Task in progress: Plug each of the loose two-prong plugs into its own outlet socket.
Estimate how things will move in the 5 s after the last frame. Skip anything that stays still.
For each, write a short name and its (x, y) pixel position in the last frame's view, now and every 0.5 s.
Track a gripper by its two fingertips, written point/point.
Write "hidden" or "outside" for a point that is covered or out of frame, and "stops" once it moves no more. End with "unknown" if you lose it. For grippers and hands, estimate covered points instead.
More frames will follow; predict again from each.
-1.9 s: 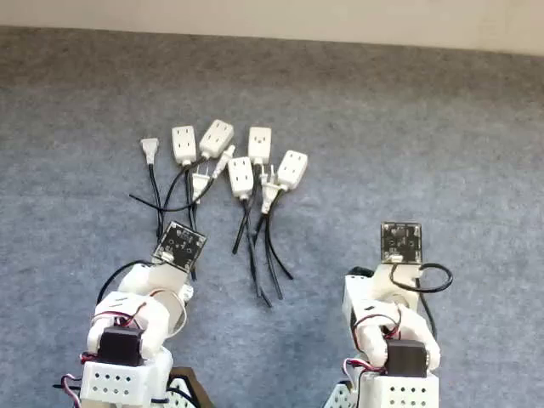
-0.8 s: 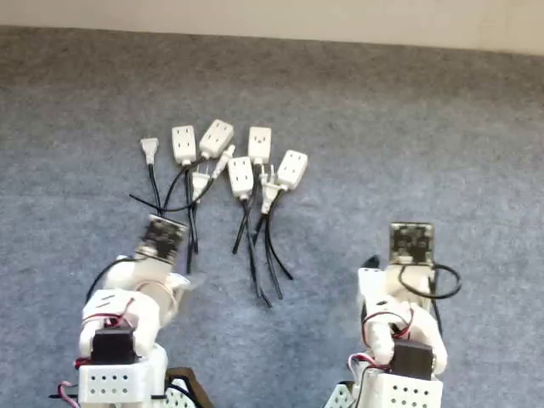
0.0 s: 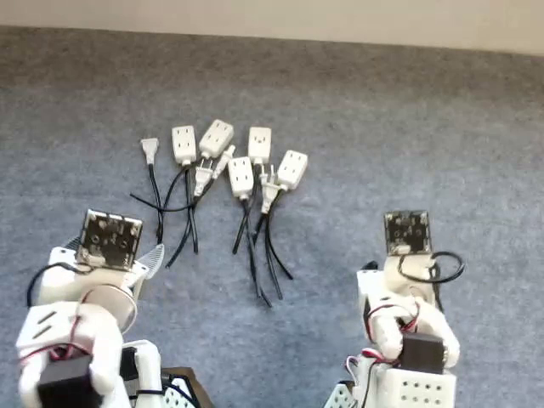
white two-prong plug with black cord: (150, 150) (150, 150) (150, 150) (150, 150) hidden hidden (146, 152) (142, 153) (124, 150) (118, 154) hidden
white outlet socket with black cord: (184, 145) (184, 145) (184, 145) (184, 145) (184, 145) (165, 142) (165, 142) (166, 143) hidden (158, 139) (156, 138)
white outlet socket with black cord: (216, 139) (216, 139) (216, 139) (216, 139) (212, 137) (191, 130) (194, 131) (200, 131) stops
left gripper: (83, 235)/(163, 244) (85, 187)/(155, 197) (111, 160)/(168, 171) (136, 141)/(186, 150) (168, 143)/(218, 154) (151, 136)/(199, 138) (131, 129)/(176, 121) (144, 147)/(186, 145) (151, 145)/(178, 155) (143, 142)/(170, 150) (141, 140)/(166, 147)
right gripper: (375, 261)/(403, 262) (384, 257)/(411, 258) (375, 271)/(401, 270) (369, 280)/(394, 277) (366, 280)/(394, 277) (360, 280)/(388, 276) stops

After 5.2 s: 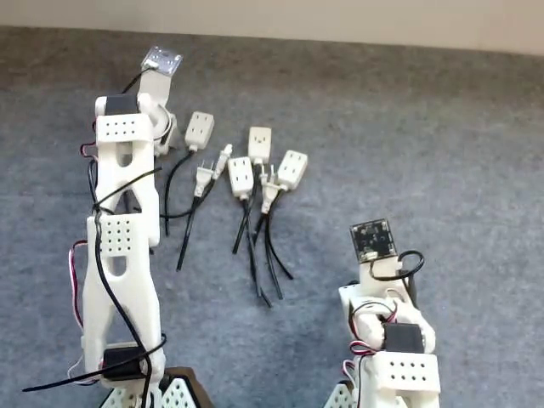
white outlet socket with black cord: (154, 138) hidden hidden (215, 276) (204, 303) (209, 297) stops
left gripper: (142, 139)/(166, 146) (144, 129)/(167, 139) (187, 171)/(204, 189) (209, 262)/(211, 289) (200, 289)/(202, 316) (187, 262)/(194, 288) (128, 178)/(151, 191) (98, 162)/(119, 164) (92, 156)/(113, 155) (94, 159)/(112, 157) (99, 166)/(113, 164)

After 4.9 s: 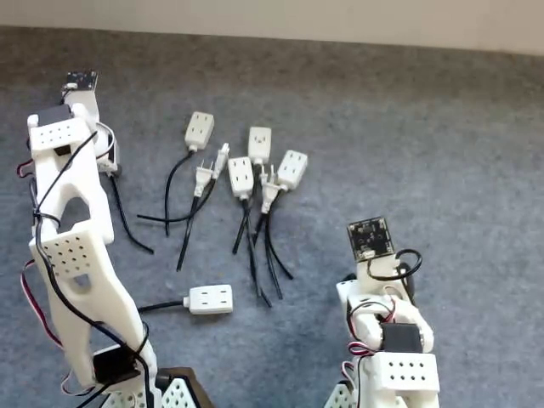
white two-prong plug with black cord: (106, 161) (105, 162) hidden hidden hidden hidden hidden hidden (332, 294) hidden hidden
left gripper: (99, 167)/(113, 164) (116, 158)/(128, 161) (204, 149)/(215, 156) (320, 221)/(324, 233) (326, 267)/(328, 279) (323, 291)/(325, 303) (251, 269)/(259, 278) (179, 248)/(193, 253) (121, 235)/(139, 237) (116, 254)/(133, 255) (112, 268)/(127, 268)
right gripper: (354, 274)/(382, 271) (364, 276)/(393, 274) (418, 288)/(446, 292) (466, 305)/(492, 315) (469, 307)/(496, 317) (469, 307)/(496, 317) (419, 306)/(444, 303) (368, 304)/(392, 290) (327, 304)/(348, 280) (325, 305)/(334, 285) (320, 299)/(320, 283)

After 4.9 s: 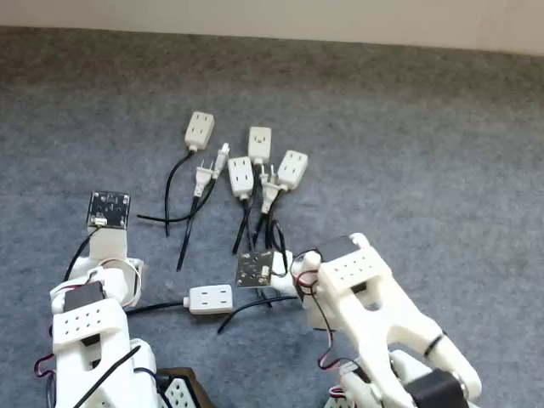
white two-prong plug with black cord: hidden hidden hidden hidden hidden (252, 129) (261, 170) (247, 231) (245, 241) (257, 241) (257, 244)
white outlet socket with black cord: (241, 178) (239, 171) (238, 165) (234, 159) (233, 162) stops
white outlet socket with black cord: (259, 145) (259, 140) (258, 134) (257, 127) stops
white two-prong plug with black cord: (270, 193) (265, 187) (259, 181) (252, 178) stops
white two-prong plug with black cord: (267, 182) (266, 175) (265, 168) hidden hidden hidden (268, 167) stops
left gripper: (112, 269)/(128, 269) (110, 264)/(126, 264) (108, 258)/(125, 258) (105, 234)/(137, 238) (110, 214)/(167, 229) (117, 207)/(186, 226) (153, 216)/(225, 251) (185, 231)/(250, 271) (193, 237)/(256, 270) (192, 234)/(255, 265) (190, 232)/(253, 263)
right gripper: (322, 306)/(322, 290) (309, 270)/(313, 258) (296, 235)/(304, 226) (271, 185)/(283, 180) (255, 160)/(267, 156) (245, 133)/(260, 128) (252, 160)/(266, 156) (234, 220)/(248, 217) (231, 231)/(245, 225) (240, 232)/(255, 225) (241, 240)/(254, 231)

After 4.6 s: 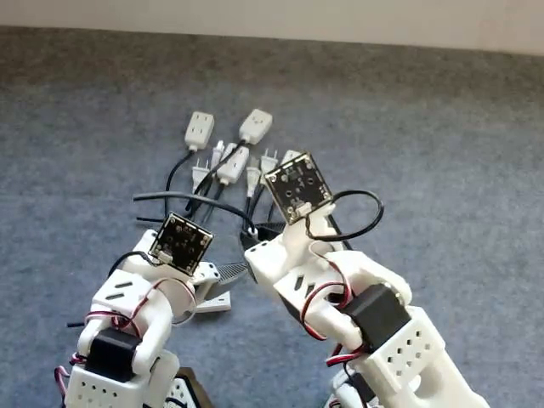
white two-prong plug with black cord: (259, 241) (257, 245) (254, 249) (272, 262) hidden hidden hidden hidden hidden hidden hidden
left gripper: (191, 233)/(254, 264) (190, 231)/(252, 263) (188, 229)/(251, 261) (183, 228)/(247, 260) (105, 197)/(172, 215) (21, 165)/(92, 167) outside outside outside outside outside
right gripper: (242, 233)/(257, 225) (241, 242)/(254, 232) (240, 252)/(251, 239) (261, 267)/(268, 255) (251, 271)/(258, 260) (238, 275)/(246, 263) (236, 277)/(244, 266) (234, 280)/(242, 268) (228, 280)/(236, 269) (230, 283)/(239, 272) (219, 283)/(230, 273)

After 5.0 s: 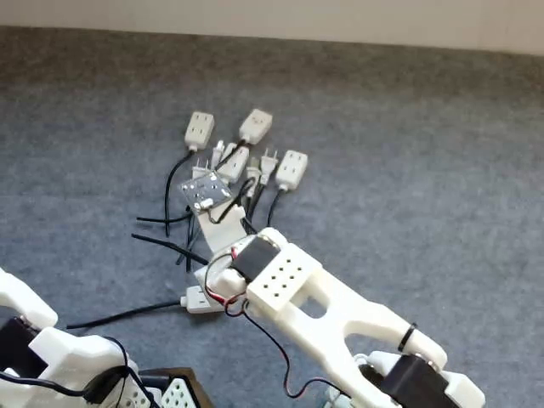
white outlet socket with black cord: (207, 298) (207, 303) (207, 307) (207, 311) (213, 312) (206, 297) (204, 293) (204, 293) (204, 293) (204, 284) (186, 231)
left gripper: outside outside outside outside (0, 207)/(8, 181) (27, 192)/(77, 185) (120, 194)/(163, 228) (169, 218)/(201, 269) (179, 253)/(207, 304) (188, 269)/(208, 310) (170, 225)/(185, 248)
right gripper: (219, 283)/(230, 273) (215, 285)/(226, 276) (211, 287)/(223, 279) (207, 289)/(219, 281) (205, 289)/(219, 277) (243, 195)/(280, 178) (321, 234)/(361, 224) (354, 274)/(391, 267) (351, 287)/(386, 280) (349, 296)/(382, 288) (348, 298)/(381, 289)

